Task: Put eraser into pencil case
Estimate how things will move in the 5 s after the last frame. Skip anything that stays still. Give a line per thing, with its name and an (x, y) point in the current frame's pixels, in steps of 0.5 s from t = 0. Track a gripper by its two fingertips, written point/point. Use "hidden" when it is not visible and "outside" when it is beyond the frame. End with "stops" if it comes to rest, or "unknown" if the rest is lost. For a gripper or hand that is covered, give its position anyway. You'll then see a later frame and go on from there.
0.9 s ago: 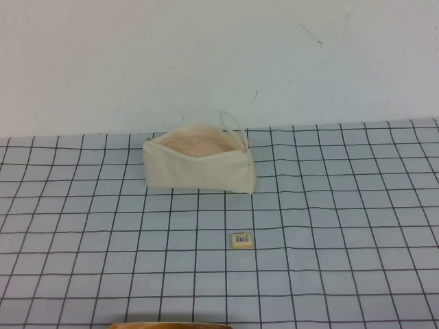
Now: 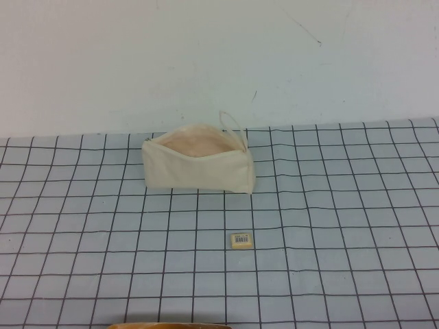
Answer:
yellow eraser with barcode: (241, 241) (241, 241) (241, 241) (241, 241) (241, 241) (241, 241) (241, 239) (220, 187) (191, 112) hidden hidden
robot's right gripper: outside outside outside (415, 209)/(415, 209) (271, 234)/(271, 234) (242, 261)/(238, 236) (251, 252)/(249, 230) (231, 199)/(233, 188) (195, 141)/(204, 122) (214, 51)/(217, 47) (281, 94)/(281, 94)

